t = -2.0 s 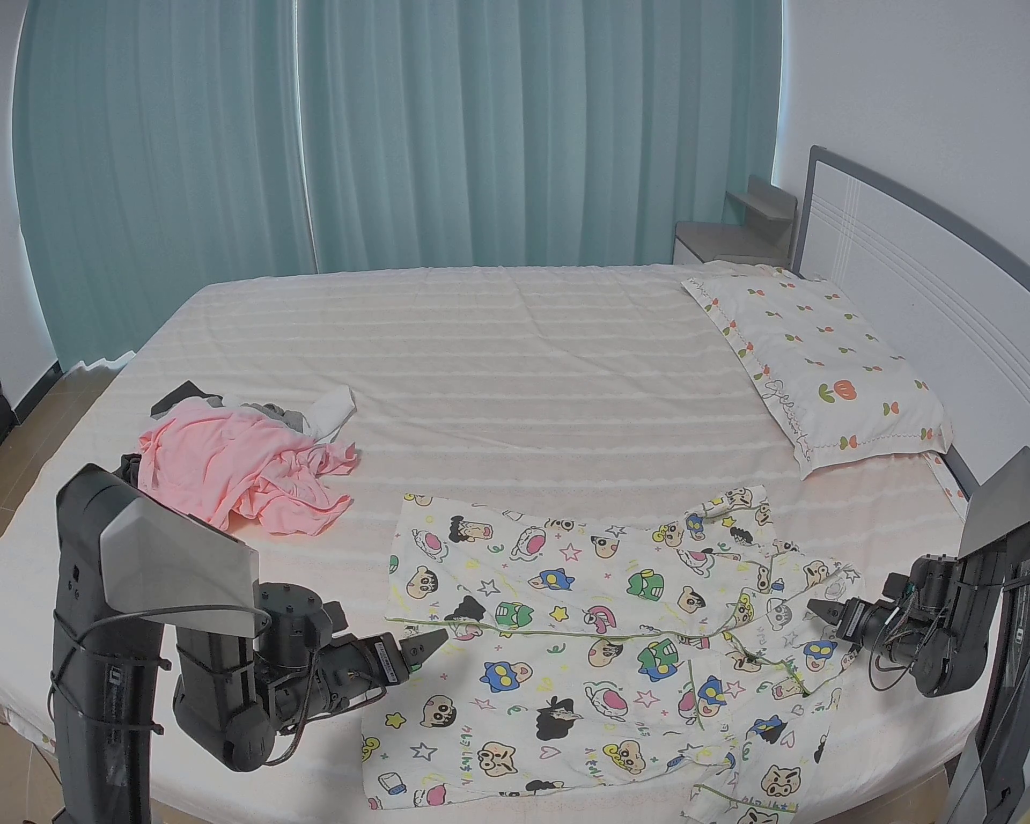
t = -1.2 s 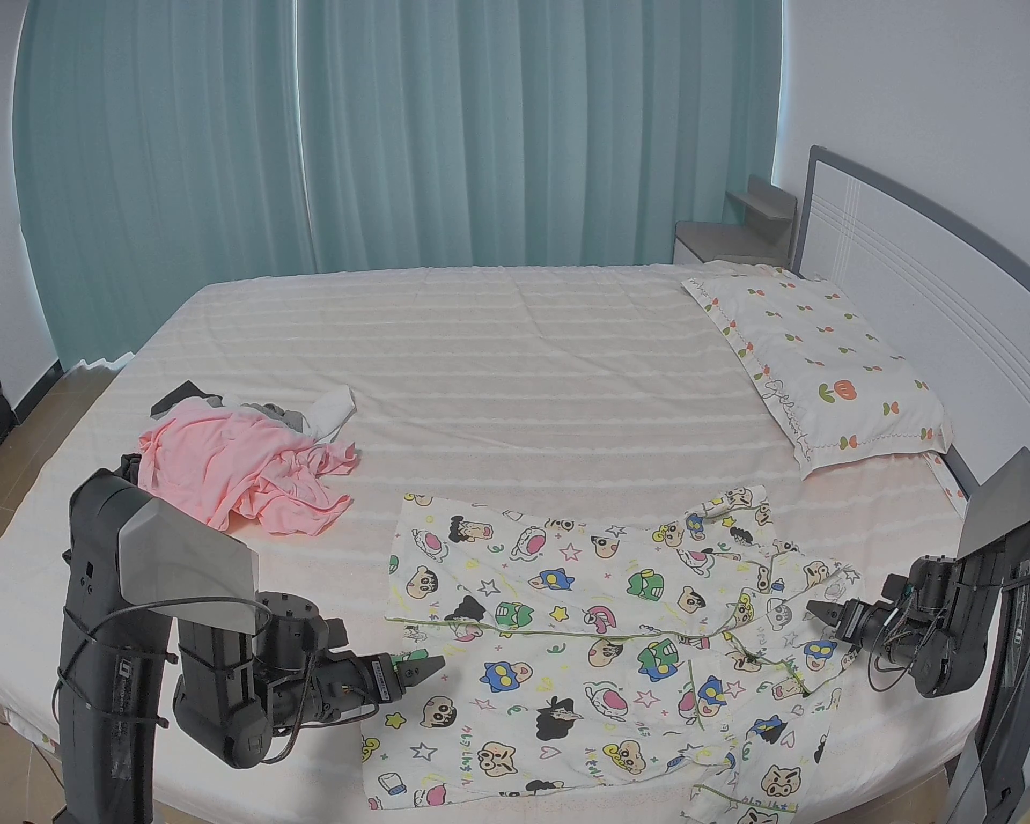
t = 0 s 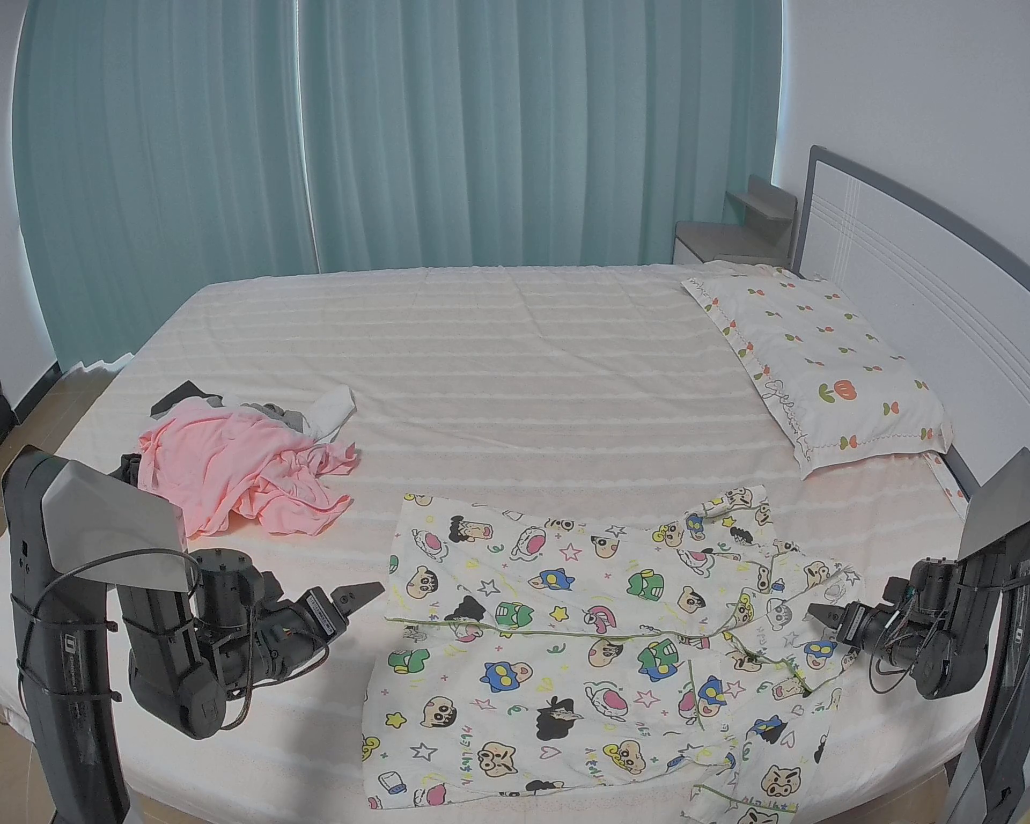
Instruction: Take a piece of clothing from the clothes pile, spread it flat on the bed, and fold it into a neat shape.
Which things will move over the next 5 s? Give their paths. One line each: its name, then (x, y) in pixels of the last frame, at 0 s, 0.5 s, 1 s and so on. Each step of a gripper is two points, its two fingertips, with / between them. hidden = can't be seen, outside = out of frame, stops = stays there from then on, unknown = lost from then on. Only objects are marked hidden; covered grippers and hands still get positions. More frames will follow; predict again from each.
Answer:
white cartoon-print pajama shirt: (608, 652) (607, 630) (605, 600) stops
robot's left gripper: (335, 629)/(379, 592) (365, 681)/(420, 652) (357, 728)/(427, 721) (372, 713)/(445, 705) (408, 703)/(411, 703) (393, 707)/(397, 707) (391, 704)/(395, 704) (392, 703)/(395, 702) (392, 702)/(396, 701) (391, 702)/(394, 702) (386, 710)/(390, 710)
robot's right gripper: (813, 607)/(854, 622) (822, 612)/(864, 625) (824, 616)/(867, 628) (816, 629)/(859, 637) (804, 653)/(847, 653) (788, 706)/(831, 690) (760, 738)/(804, 716) (747, 766)/(794, 734) (741, 746)/(777, 726) (769, 736)/(771, 735) (800, 747)/(802, 746)

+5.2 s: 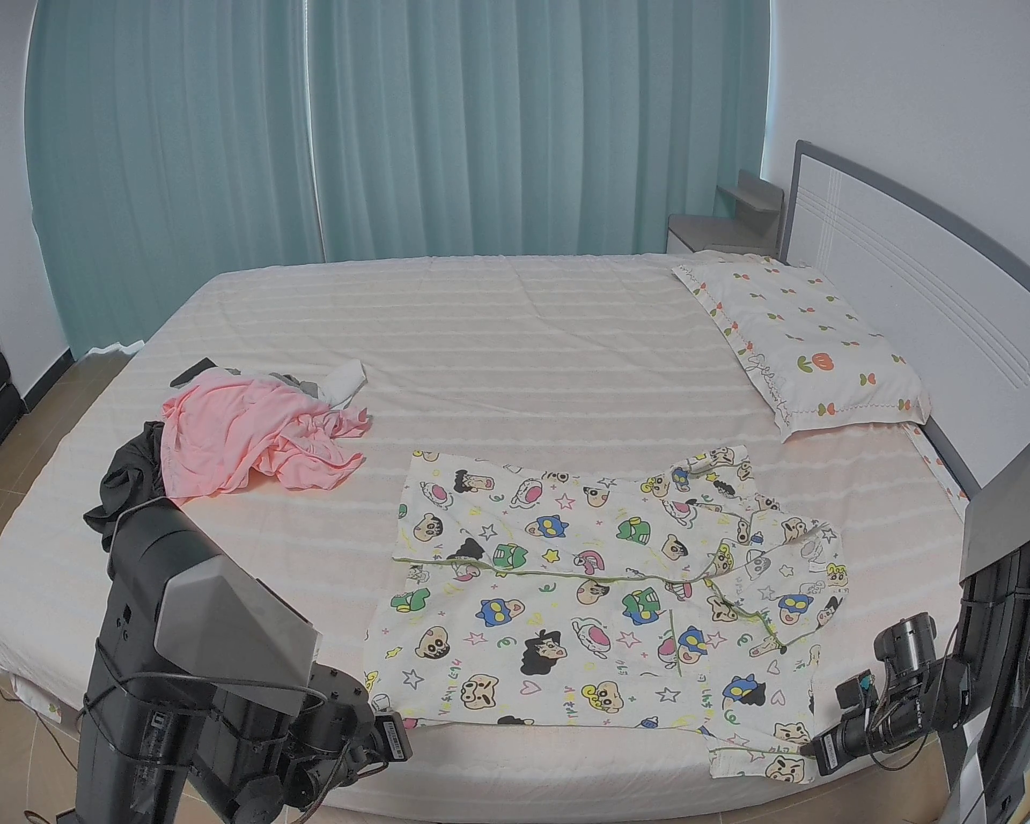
white cartoon-print pajama shirt: (605, 600) (603, 608) (602, 616) (602, 620) (601, 624) (600, 627) (600, 630) (603, 623) (606, 609) (610, 596) (603, 589)
robot's left gripper: (383, 716)/(387, 716) (374, 730)/(378, 730) (371, 737)/(375, 737) (372, 735)/(376, 735) (370, 733)/(374, 733) (360, 755)/(364, 756) (365, 741)/(369, 742) (382, 707)/(386, 707) (392, 667)/(396, 666) (399, 622)/(403, 621) (410, 605)/(414, 604)
robot's right gripper: (805, 753)/(807, 751) (812, 758)/(814, 756) (820, 769)/(822, 768) (824, 779)/(826, 777) (825, 778)/(827, 776) (828, 789)/(830, 787) (832, 780)/(834, 778) (835, 733)/(837, 731) (838, 681)/(840, 680) (833, 646)/(835, 645) (824, 618)/(826, 617)

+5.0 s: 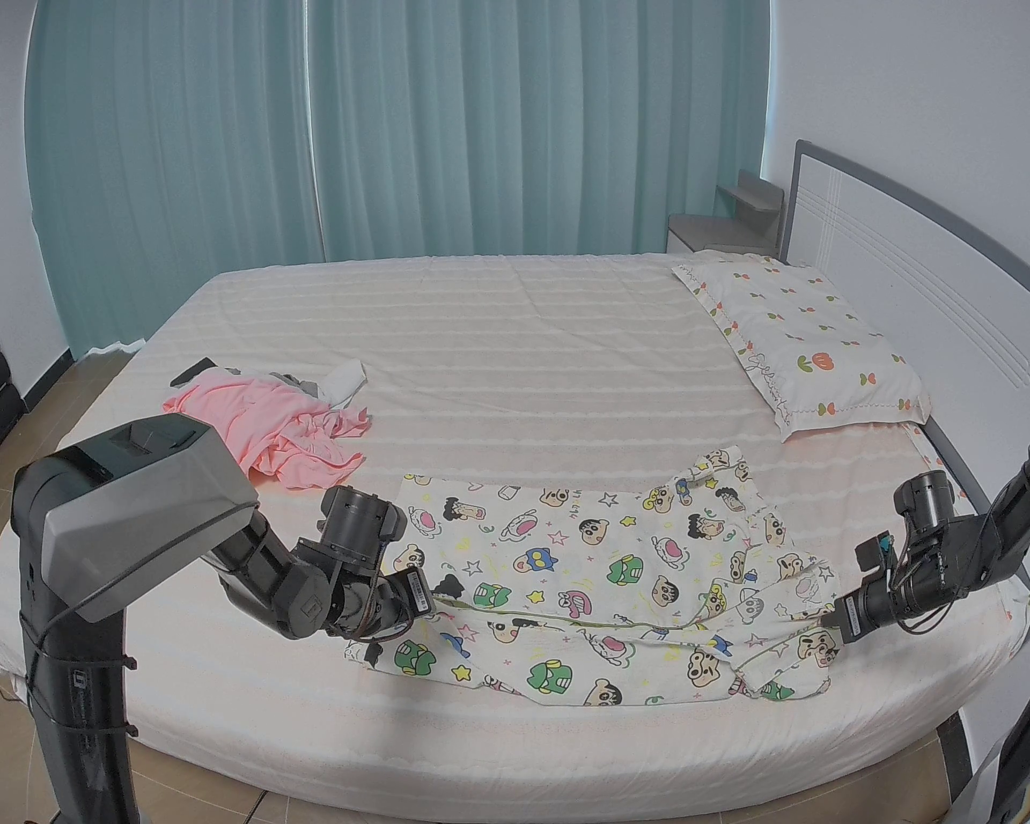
robot's left gripper: (410, 605)/(414, 604) (409, 595)/(413, 594) (409, 590)/(415, 587) (364, 586)/(423, 549) (333, 600)/(381, 547) (328, 615)/(359, 551) (332, 633)/(363, 572) (332, 638)/(365, 578) stops
robot's right gripper: (824, 618)/(826, 617) (816, 591)/(819, 590) (814, 585)/(816, 584) (795, 574)/(849, 573) (800, 557)/(838, 595) (770, 580)/(801, 629) (767, 611)/(803, 654) (755, 611)/(793, 652) (769, 620)/(780, 632) (780, 630)/(781, 631) (777, 628)/(779, 629)

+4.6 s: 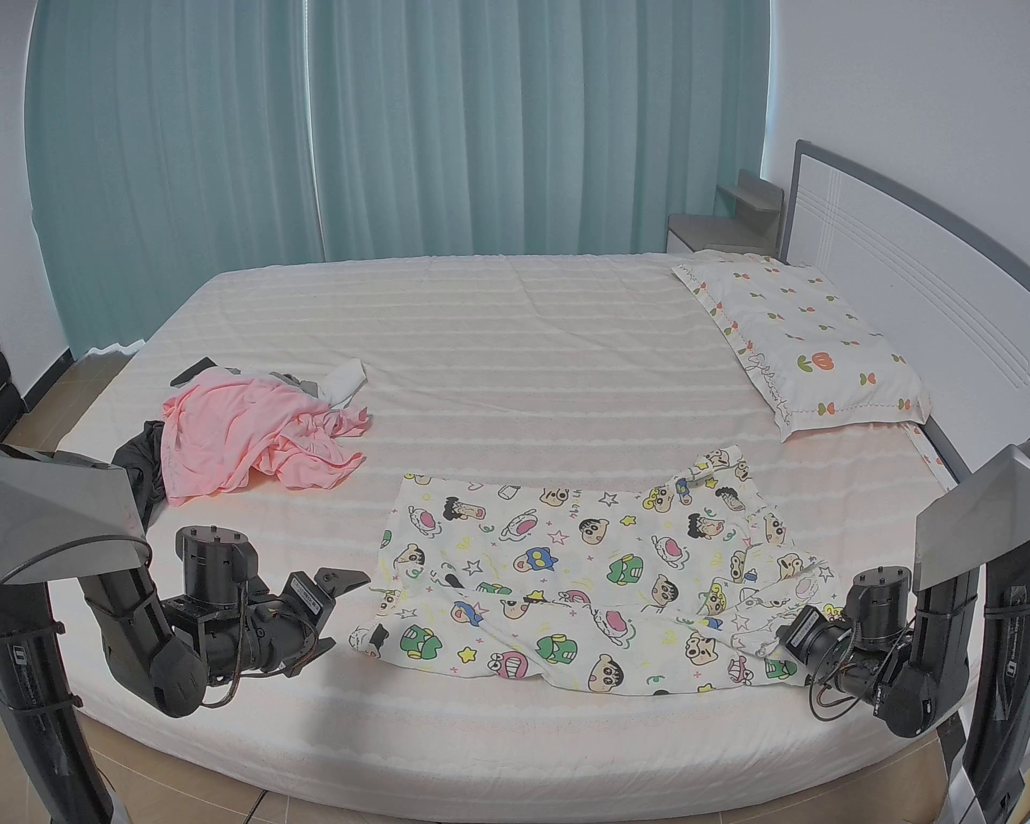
white cartoon-print pajama shirt: (602, 584) (602, 584) (602, 584) (602, 585) (602, 586) (602, 586) (602, 586) (603, 598) (606, 629) (608, 642) (608, 644)
robot's left gripper: (333, 640)/(366, 580) (333, 640)/(366, 580) (333, 640)/(366, 580) (333, 639)/(366, 580) (333, 640)/(366, 580) (333, 640)/(366, 580) (340, 628)/(382, 578) (363, 620)/(415, 580) (376, 612)/(433, 582) (370, 671)/(429, 681) (376, 679)/(434, 694)
robot's right gripper: (781, 629)/(783, 631) (776, 631)/(777, 632) (773, 637)/(776, 639) (758, 650)/(778, 658) (736, 633)/(798, 655) (717, 632)/(772, 657) (728, 617)/(776, 650) (752, 590)/(788, 633) (750, 592)/(788, 634) (744, 604)/(783, 645) (741, 612)/(781, 651)

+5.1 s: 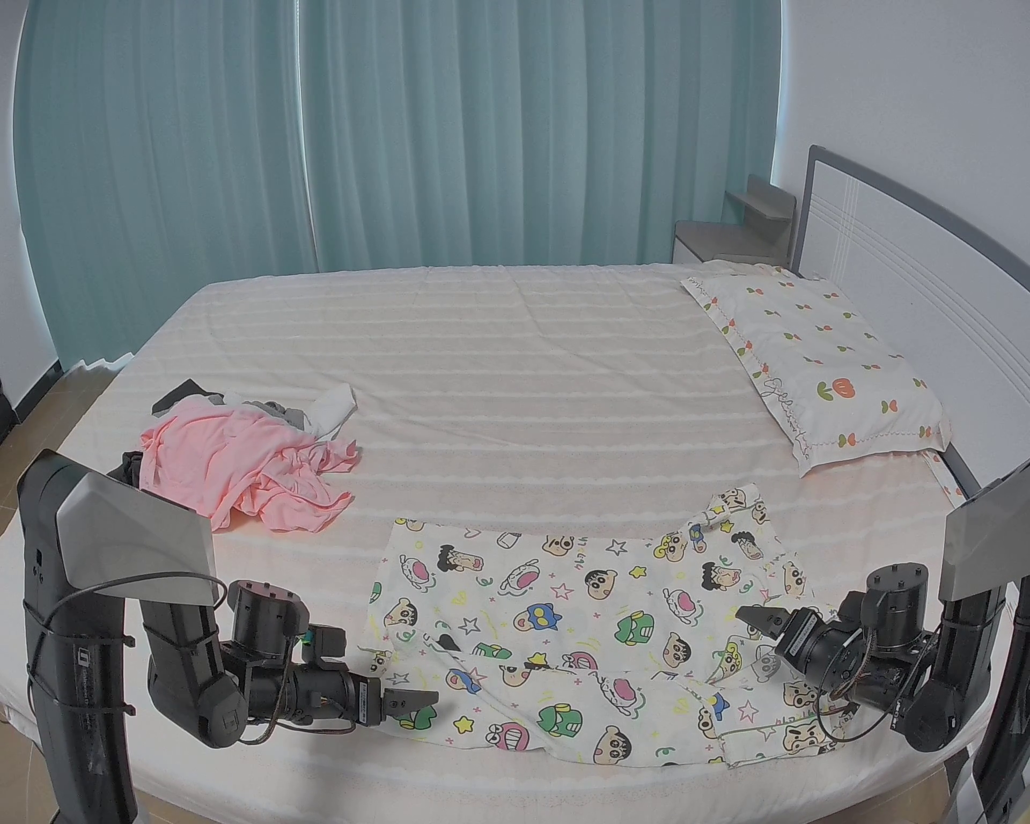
robot's left gripper: (376, 681)/(434, 696) (374, 691)/(424, 706) (371, 714)/(374, 715) (360, 730)/(363, 732) (339, 697)/(399, 713) (368, 656)/(424, 665) (392, 668)/(395, 669) (369, 672)/(415, 680) (376, 662)/(432, 671) (379, 632)/(432, 623) (365, 632)/(416, 619)
robot's right gripper: (742, 612)/(781, 652) (742, 612)/(782, 651) (741, 614)/(781, 653) (742, 615)/(782, 655) (742, 618)/(783, 657) (741, 619)/(782, 658) (740, 620)/(781, 659) (741, 621)/(781, 659) (740, 622)/(781, 660) (740, 621)/(781, 660) (760, 627)/(809, 650)

